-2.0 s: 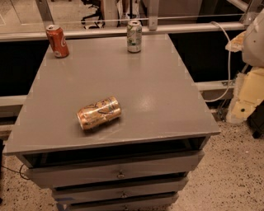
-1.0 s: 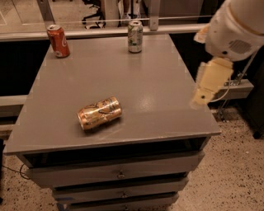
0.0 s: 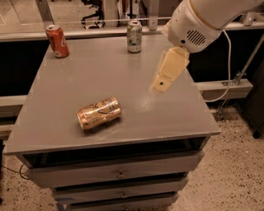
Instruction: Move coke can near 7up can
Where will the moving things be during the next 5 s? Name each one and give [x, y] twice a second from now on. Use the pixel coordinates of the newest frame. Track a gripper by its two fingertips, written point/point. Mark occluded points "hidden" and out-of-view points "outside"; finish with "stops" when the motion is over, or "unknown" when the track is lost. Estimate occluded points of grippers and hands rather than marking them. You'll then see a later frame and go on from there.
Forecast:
robot gripper: [153, 91]/[162, 31] [109, 80]/[126, 28] [79, 71]/[100, 27] [64, 67]/[87, 28] [63, 63]/[86, 27] [61, 61]/[86, 27] [60, 58]/[86, 26] [56, 55]/[81, 27] [51, 52]/[76, 28] [45, 52]/[67, 30] [42, 49]/[61, 30]

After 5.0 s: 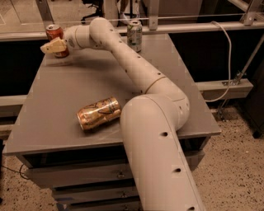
red coke can: [58, 41] [61, 40] [72, 36] [96, 22] [122, 15] [121, 28] [128, 26] [149, 23] [157, 26] [159, 29] [155, 33]
robot gripper: [42, 49]/[61, 30] [52, 41]/[59, 34] [63, 37]/[70, 30] [87, 22]/[93, 16] [111, 14]/[118, 8] [111, 29]/[117, 22] [118, 27]/[123, 20] [139, 25]/[144, 18] [148, 26]/[152, 20] [150, 29]/[153, 23] [147, 32]/[151, 26]

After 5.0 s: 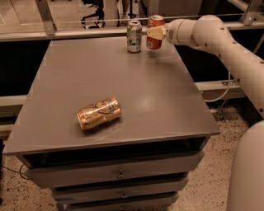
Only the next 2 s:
red coke can: [155, 33] [153, 35] [151, 37] [150, 38] [148, 39]
robot gripper: [147, 32]/[151, 26] [145, 35]/[149, 29] [144, 36]/[147, 30] [141, 39]/[146, 30] [136, 44]/[144, 26]

